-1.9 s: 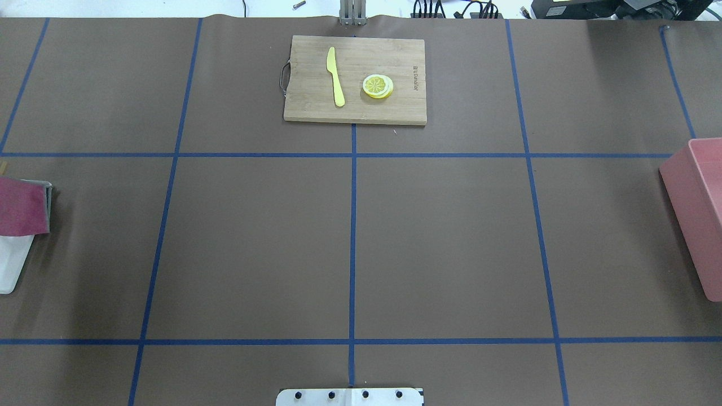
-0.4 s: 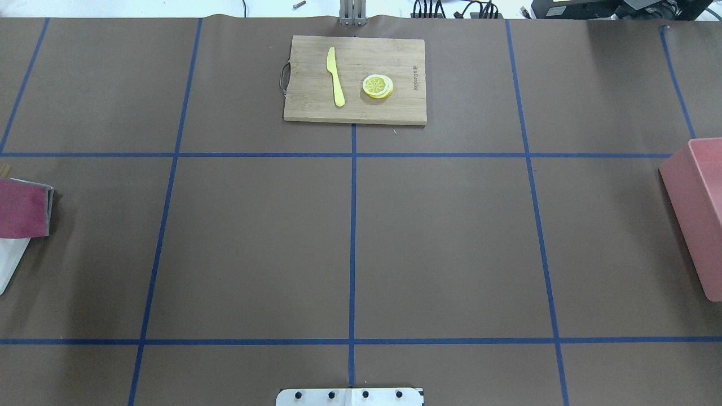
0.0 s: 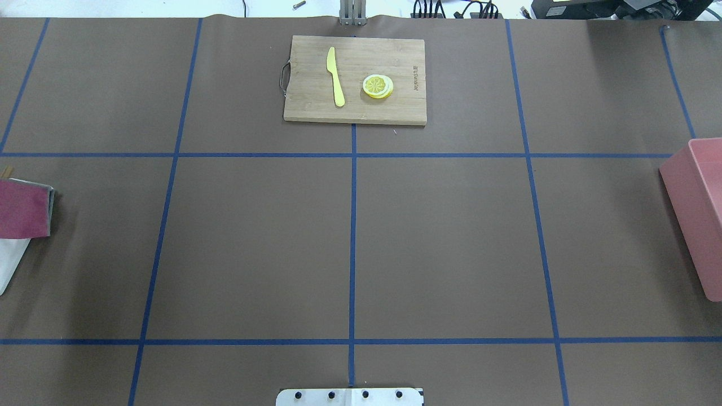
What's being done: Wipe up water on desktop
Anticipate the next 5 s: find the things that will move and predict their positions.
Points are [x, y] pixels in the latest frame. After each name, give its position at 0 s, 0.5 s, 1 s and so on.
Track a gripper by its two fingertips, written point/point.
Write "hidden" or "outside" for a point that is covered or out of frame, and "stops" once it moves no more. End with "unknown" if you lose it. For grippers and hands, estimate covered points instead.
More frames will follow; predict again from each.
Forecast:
pink cloth: [25, 210] [26, 208] [25, 195] [23, 182] [21, 152] [28, 111] [76, 92] [162, 91] [237, 104] [300, 126] [339, 138]
robot's left gripper: outside outside outside outside outside outside [35, 65]/[36, 64] [145, 66]/[146, 65] [236, 75]/[237, 74] [297, 94]/[299, 93] [333, 106]/[334, 104]
robot's right gripper: outside outside outside outside outside outside [642, 116]/[680, 97] [560, 118]/[597, 99] [468, 128]/[505, 105] [406, 146]/[443, 118] [373, 164]/[410, 136]

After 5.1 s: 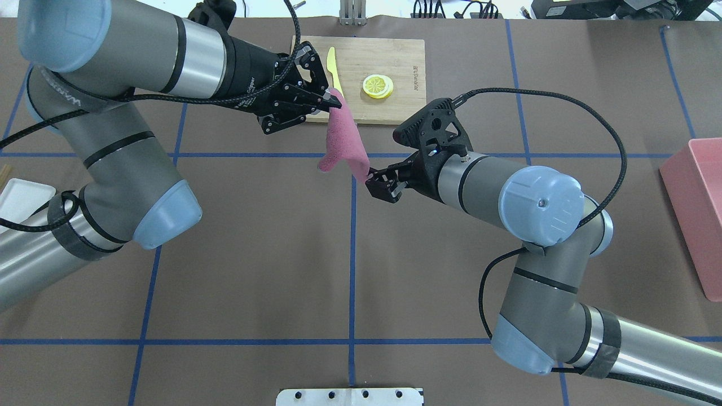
pink cloth: [344, 140] [342, 139] [344, 138] [345, 139] [345, 140] [345, 141] [344, 141] [345, 140] [348, 144] [356, 159] [374, 158]
robot's left gripper: [335, 106]/[336, 105] [332, 107]/[333, 106] [335, 105]/[336, 103] [338, 104]/[339, 103] [337, 106]/[338, 104] [336, 107]/[337, 106] [336, 108]/[337, 106] [336, 108]/[338, 106] [332, 110]/[334, 108] [287, 117]/[305, 101] [199, 89]/[236, 73]
robot's right gripper: [368, 170]/[405, 141] [358, 185]/[395, 156] [353, 196]/[390, 166] [353, 196]/[387, 169] [361, 186]/[374, 176] [359, 187]/[376, 174] [359, 187]/[376, 174] [367, 181]/[367, 180] [366, 179]/[367, 179] [370, 170]/[371, 169] [400, 133]/[401, 132]

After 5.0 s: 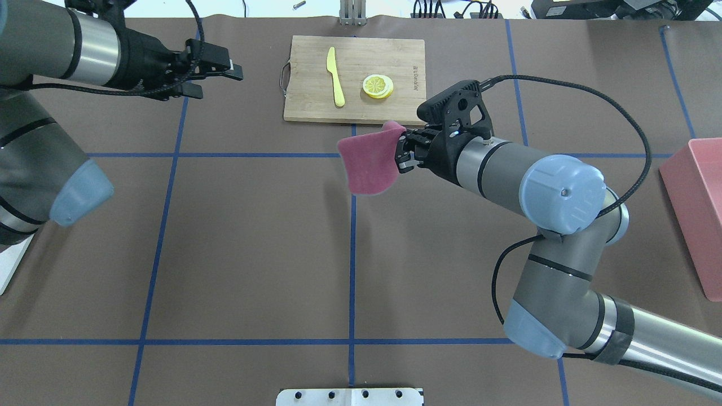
pink cloth: [370, 160] [433, 130] [495, 114] [610, 120] [699, 128] [632, 148] [566, 168] [486, 184] [400, 197] [412, 191] [441, 185]
robot's left gripper: [205, 92]/[242, 75] [76, 34]/[121, 45] outside outside outside outside stops
robot's right gripper: [397, 135]/[398, 135] [441, 104]/[442, 104] [516, 85]/[517, 85] [658, 85]/[659, 85] outside outside [604, 141]/[605, 141] [479, 177]/[480, 177] [384, 182]/[385, 182] [395, 185]/[396, 185] [491, 176]/[492, 176]

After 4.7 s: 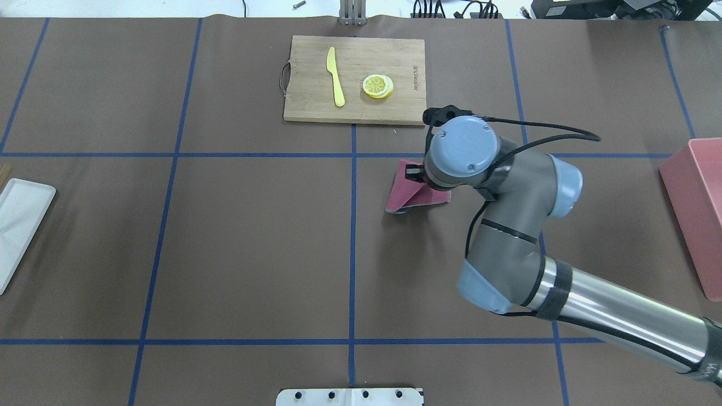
pink cloth: [416, 188] [457, 183] [497, 177] hidden hidden [394, 177] [450, 174] [512, 174] [537, 173] hidden hidden
robot's right gripper: [429, 182]/[429, 182] [527, 172]/[528, 172] [515, 168]/[516, 168] [407, 182]/[408, 182] [344, 173]/[345, 173] [385, 181]/[386, 182] [478, 174]/[479, 174] [562, 172]/[563, 172] [585, 167]/[586, 167] [630, 117]/[631, 117] outside

